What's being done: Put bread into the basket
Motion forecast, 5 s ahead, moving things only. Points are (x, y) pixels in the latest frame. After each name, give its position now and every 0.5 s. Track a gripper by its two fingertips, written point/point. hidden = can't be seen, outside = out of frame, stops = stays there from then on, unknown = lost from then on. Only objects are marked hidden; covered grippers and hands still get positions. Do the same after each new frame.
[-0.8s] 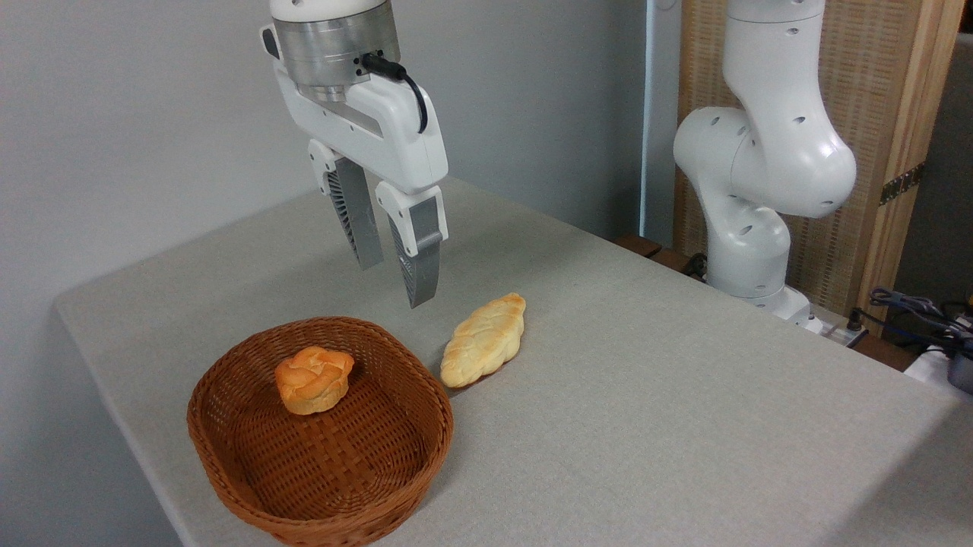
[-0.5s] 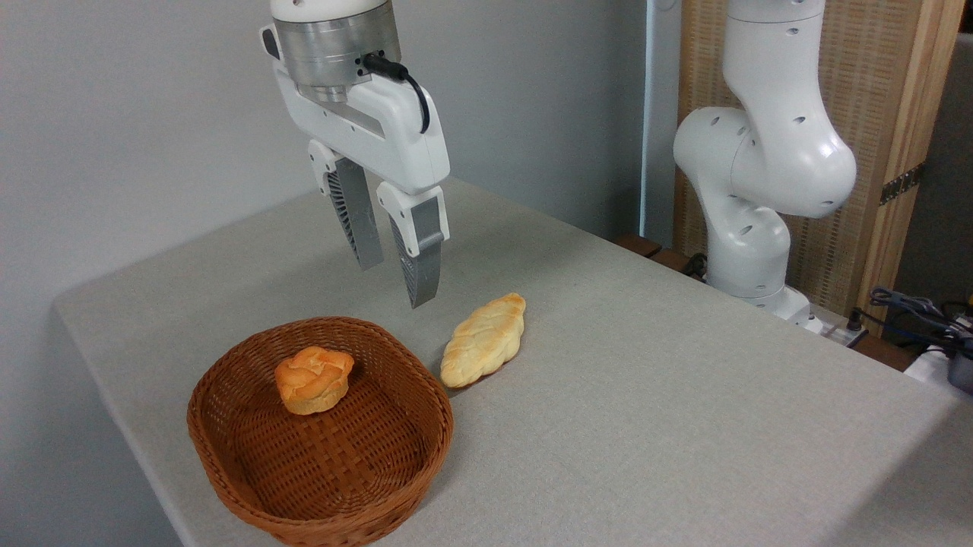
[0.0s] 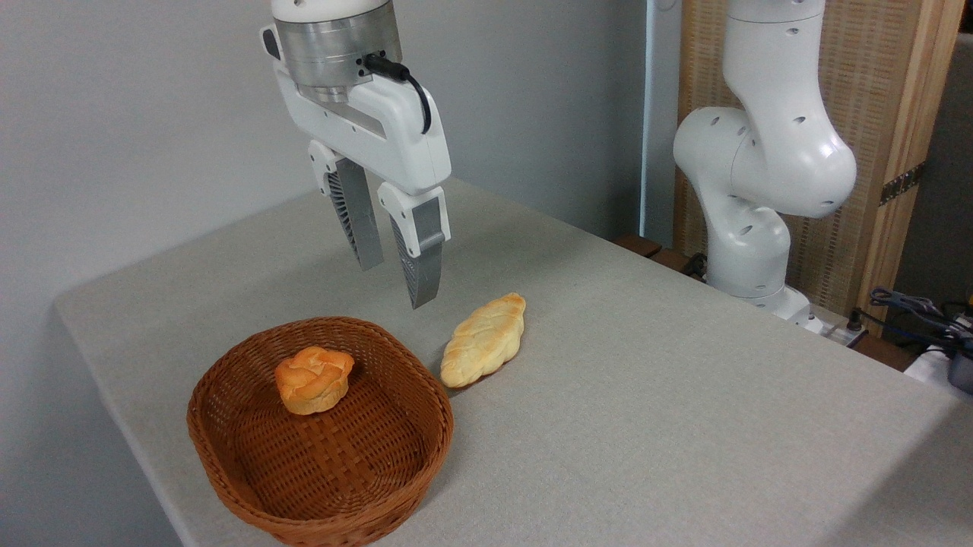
long pale braided bread: (485, 340) (485, 340) (485, 340) (485, 340) (485, 340) (485, 340) (485, 340) (485, 340) (486, 340) (486, 340) (476, 318)
white gripper with grey fingers: (372, 266)/(424, 302) (387, 265)/(444, 300) (401, 265)/(463, 298) (426, 281)/(485, 313) (449, 300)/(505, 331) (458, 315)/(512, 345) (455, 327)/(508, 357) (456, 333)/(509, 363) (464, 335)/(509, 362) (471, 337)/(508, 362) (462, 311)/(497, 334)

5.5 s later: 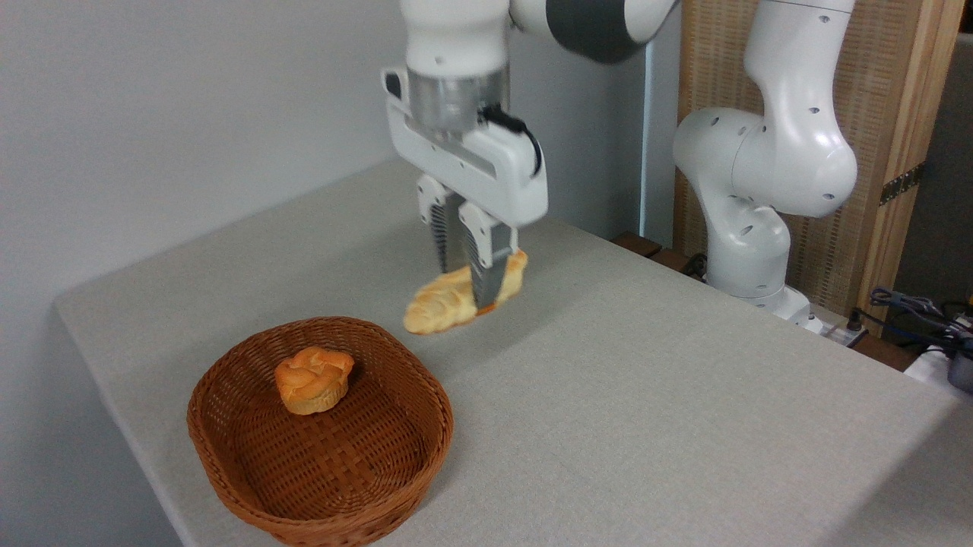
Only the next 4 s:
long pale braided bread: (465, 295) (387, 323) (322, 345) (318, 340) (329, 379) (349, 441) (359, 453) stops
white gripper with grey fingers: (453, 284)/(486, 307) (377, 313)/(408, 339) (315, 335)/(345, 364) (310, 332)/(344, 362) (304, 329)/(345, 362) (304, 312)/(352, 350) (321, 280)/(374, 317) (344, 262)/(397, 299) (359, 251)/(411, 287)

